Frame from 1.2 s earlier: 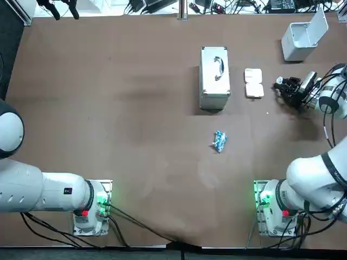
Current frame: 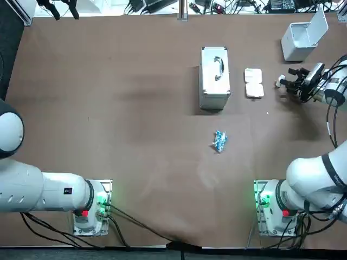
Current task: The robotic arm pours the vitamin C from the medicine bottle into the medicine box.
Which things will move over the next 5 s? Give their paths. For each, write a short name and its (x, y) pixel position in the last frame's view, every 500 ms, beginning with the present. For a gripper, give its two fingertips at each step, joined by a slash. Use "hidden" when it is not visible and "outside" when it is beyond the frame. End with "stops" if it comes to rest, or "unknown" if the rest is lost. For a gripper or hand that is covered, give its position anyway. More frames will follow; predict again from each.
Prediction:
right gripper: (280, 81)/(289, 70) (281, 82)/(290, 72) (282, 82)/(291, 72) (280, 76)/(289, 65) (281, 70)/(289, 59) (279, 64)/(287, 55) (278, 58)/(286, 52) (277, 52)/(287, 47) (278, 47)/(291, 44) (281, 34)/(296, 33) (285, 22)/(301, 21)

